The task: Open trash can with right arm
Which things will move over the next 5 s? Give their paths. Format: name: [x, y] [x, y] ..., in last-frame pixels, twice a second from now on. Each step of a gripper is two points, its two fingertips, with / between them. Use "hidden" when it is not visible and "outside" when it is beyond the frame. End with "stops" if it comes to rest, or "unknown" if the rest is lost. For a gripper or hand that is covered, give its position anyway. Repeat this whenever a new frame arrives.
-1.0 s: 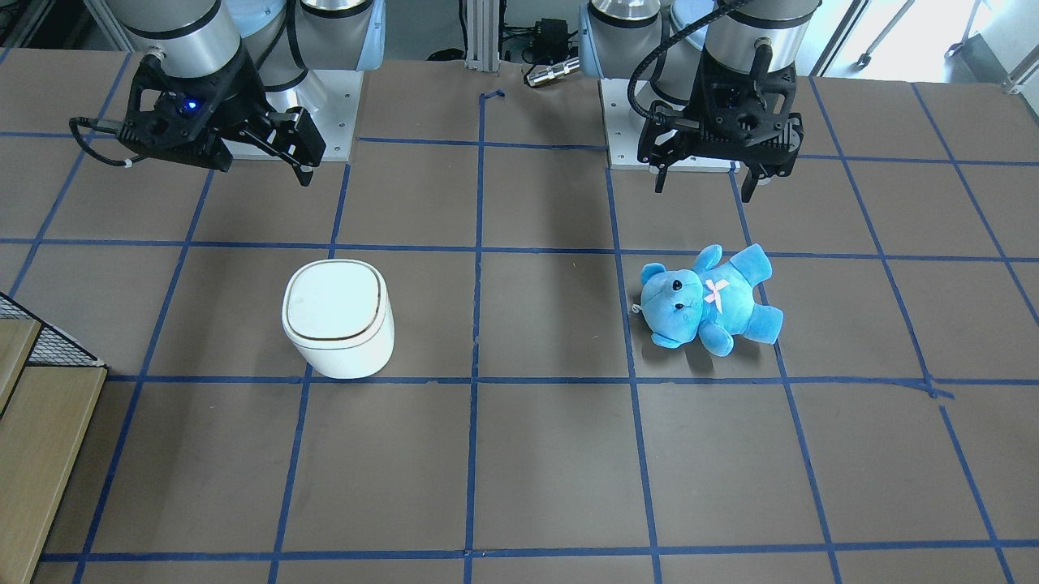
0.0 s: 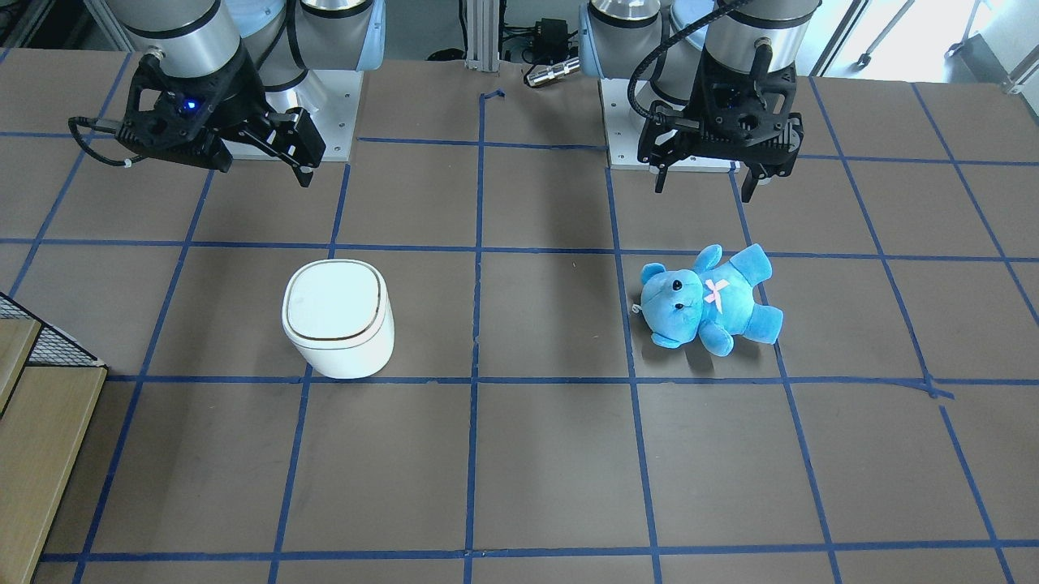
robot's right gripper: [305, 181]/[231, 166] [304, 186]/[229, 171] [304, 187]/[230, 172] [304, 189]/[230, 174] [301, 195]/[238, 181] [304, 199]/[242, 186] [296, 221]/[265, 214] [293, 249]/[292, 249] [299, 281]/[299, 281] [301, 293]/[301, 293] [303, 292]/[303, 292]

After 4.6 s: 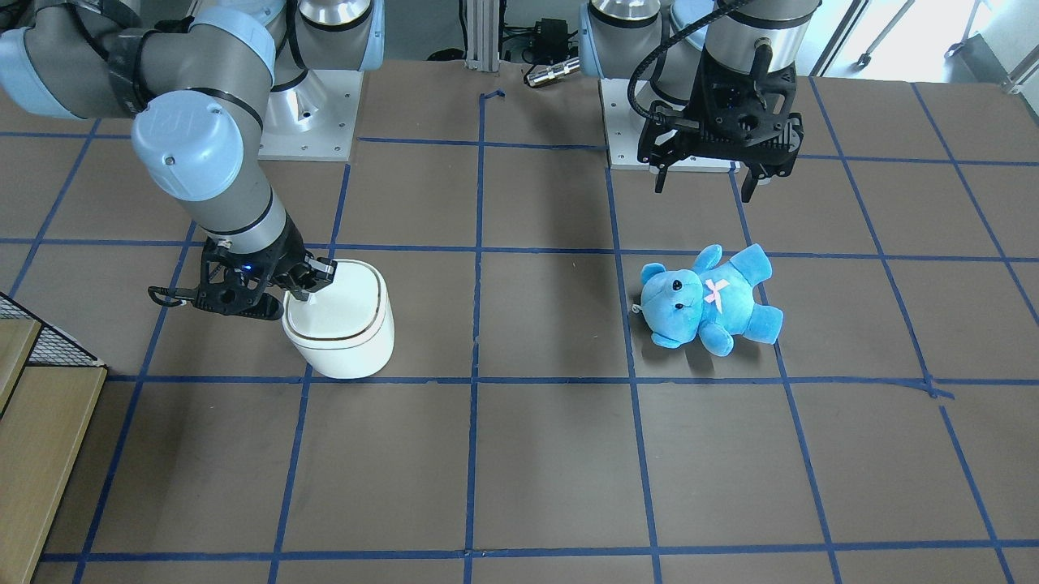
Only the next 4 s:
robot's right gripper: [301, 293]/[301, 293] [303, 292]/[303, 292] [299, 295]/[298, 295] [297, 295]/[255, 289] [298, 253]/[221, 242] [299, 219]/[222, 208] [301, 208]/[224, 196] stops

